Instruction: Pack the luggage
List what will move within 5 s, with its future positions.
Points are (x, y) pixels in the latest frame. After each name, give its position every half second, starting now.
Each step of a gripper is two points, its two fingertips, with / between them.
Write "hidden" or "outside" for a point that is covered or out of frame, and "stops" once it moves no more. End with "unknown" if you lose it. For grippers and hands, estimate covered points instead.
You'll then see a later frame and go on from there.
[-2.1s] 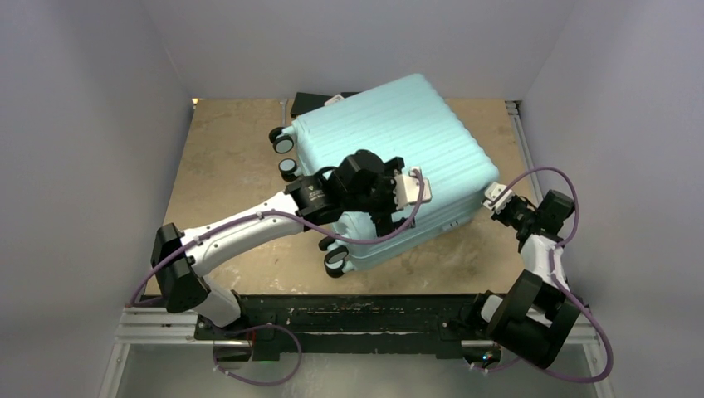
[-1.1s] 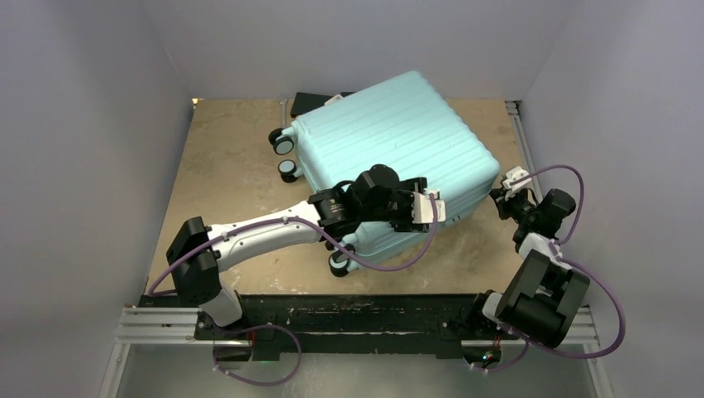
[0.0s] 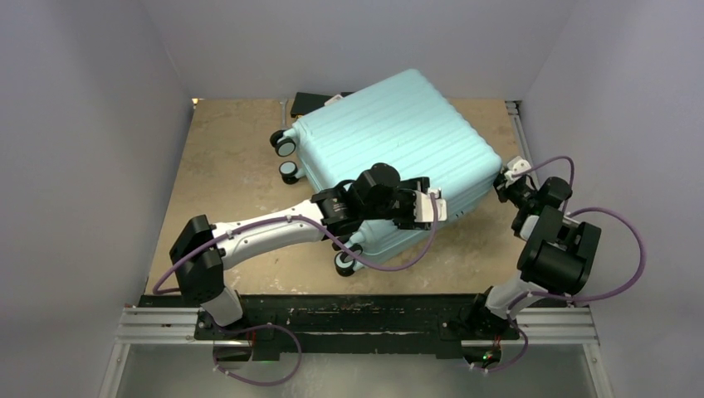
light blue hard-shell suitcase: (389, 170) (372, 174) (355, 177) (353, 177) (353, 177) (352, 176) (349, 174) (348, 173) (344, 171) (335, 171) (310, 179)
robot's left gripper: (426, 199)/(427, 221) (402, 194)/(400, 234) (409, 168)/(415, 208) (448, 132)/(463, 167) (460, 157)/(464, 170) (455, 170)/(455, 171) (450, 174)/(450, 176) (451, 176)/(452, 177) (451, 186)/(452, 193) (404, 210)/(401, 247) (279, 145)/(299, 182)
robot's right gripper: (487, 170)/(488, 170) (473, 173)/(473, 173) (445, 207)/(445, 207) (444, 207)/(444, 207) (444, 204)/(444, 204) (439, 193)/(439, 193) (435, 173)/(435, 173) (421, 152)/(421, 152) (402, 132)/(402, 132) (400, 147)/(400, 147) (385, 182)/(388, 173)

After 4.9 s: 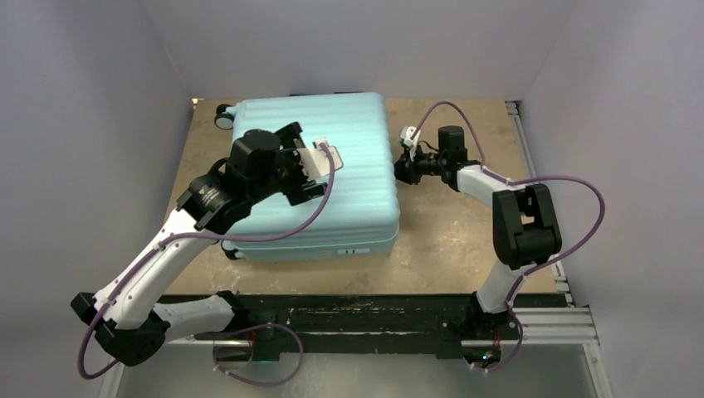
light blue hard-shell suitcase: (311, 178) (307, 180) (307, 180) (303, 188) (297, 195) (292, 200) stops
robot's left gripper: (295, 139)/(314, 178) (218, 166)/(249, 197) (203, 181)/(237, 206) (186, 166)/(224, 180) (193, 155)/(232, 165) (209, 142)/(245, 156) (220, 148)/(256, 168) (212, 153)/(248, 173) (209, 162)/(246, 181) (207, 168)/(245, 185) (205, 171)/(244, 188)
robot's right gripper: (386, 175)/(387, 171) (394, 131)/(414, 112) (380, 106)/(401, 89) (379, 134)/(392, 113) (380, 157)/(393, 134) (392, 202)/(397, 175) (379, 226)/(377, 204) (373, 221)/(373, 208) (375, 212)/(375, 212) (384, 199)/(384, 199) (385, 192)/(388, 181)

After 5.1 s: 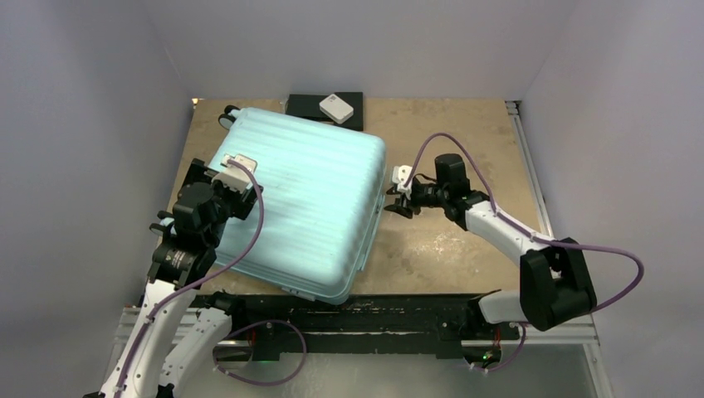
light blue hard-shell suitcase: (288, 203) (288, 203) (288, 203) (288, 203) (288, 203) (288, 203) (288, 203) (288, 202) (287, 200) (286, 198) (285, 188)
robot's left gripper: (205, 172)/(244, 189) (205, 172)/(244, 189) (205, 172)/(244, 189) (205, 172)/(244, 189) (205, 172)/(244, 189) (204, 175)/(243, 191) (204, 175)/(243, 191) (205, 175)/(243, 191) (191, 177)/(228, 199) (149, 238)/(181, 264) (144, 220)/(173, 243)
robot's right gripper: (384, 207)/(386, 192) (378, 218)/(379, 202) (375, 217)/(375, 204) (372, 212)/(372, 212) (376, 209)/(376, 209) (381, 205)/(381, 205) (389, 183)/(389, 183) (387, 167)/(387, 167) (382, 164)/(382, 164) stops

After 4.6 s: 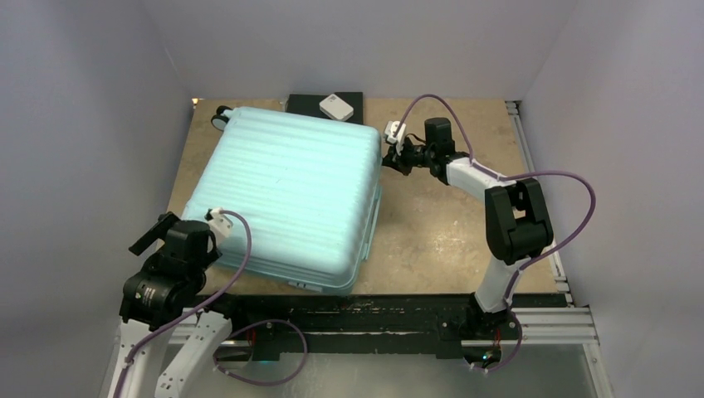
light blue hard-shell suitcase: (286, 198) (285, 184) (280, 178) (259, 186) (243, 191) stops
robot's left gripper: (142, 237)/(175, 262) (146, 211)/(173, 234) (133, 165)/(164, 187) (165, 112)/(211, 134) (272, 108)/(303, 135) (323, 100)/(351, 125) (341, 135)/(342, 136) (342, 137)/(343, 138) (345, 140)/(346, 141) (348, 142)/(349, 143) (339, 133)/(353, 151)
robot's right gripper: (380, 163)/(380, 162) (383, 160)/(383, 160) (385, 168)/(385, 168) (347, 209)/(346, 209) (343, 215)/(343, 214) (352, 208)/(352, 208) (359, 201)/(359, 201) (364, 188)/(364, 188) (354, 176)/(354, 176) (347, 174)/(347, 174) (346, 173)/(347, 172)

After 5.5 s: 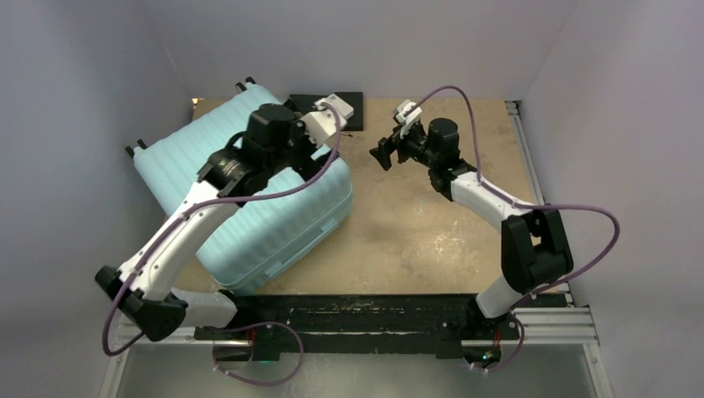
light blue hard-shell suitcase: (245, 187) (245, 187) (245, 187) (245, 187) (245, 187) (246, 187) (249, 186) (259, 187) (275, 190) (292, 193) (319, 188)
robot's left gripper: (293, 124)/(320, 156) (159, 157)/(193, 168) (151, 199)/(153, 200) (162, 185)/(164, 185) (128, 151)/(130, 151) (130, 197)/(131, 196) (143, 211)/(144, 211) (151, 186)/(153, 186) (169, 179)/(170, 179) (192, 170)/(194, 170) (230, 153)/(231, 154)
robot's right gripper: (370, 151)/(392, 130) (373, 145)/(394, 124) (347, 142)/(363, 121) (332, 144)/(347, 122) (331, 148)/(346, 127) (330, 149)/(343, 128) (326, 161)/(337, 139) (340, 172)/(346, 147) (354, 195)/(353, 169) (370, 217)/(365, 191) (396, 217)/(398, 193)

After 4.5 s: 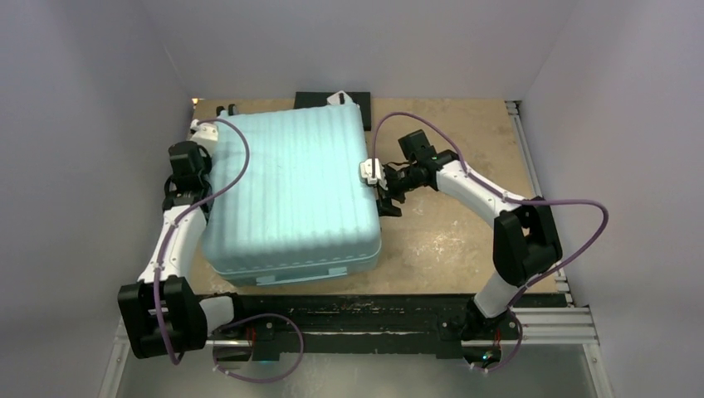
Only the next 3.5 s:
light blue hard-shell suitcase: (292, 194) (319, 188) (346, 183) (362, 180) (376, 177) stops
robot's left gripper: (193, 170)/(194, 170) (231, 153)/(232, 153) (263, 144)/(264, 145) (288, 147)/(289, 147) (285, 145)/(286, 146) (264, 128)/(294, 150) (225, 174)/(262, 203) (229, 208)/(260, 241)
robot's right gripper: (371, 217)/(366, 191) (397, 216)/(399, 193) (421, 185)/(434, 167) (439, 155)/(459, 142) (447, 165)/(470, 151) (437, 155)/(464, 128) (447, 178)/(480, 142) (432, 253)/(438, 203)

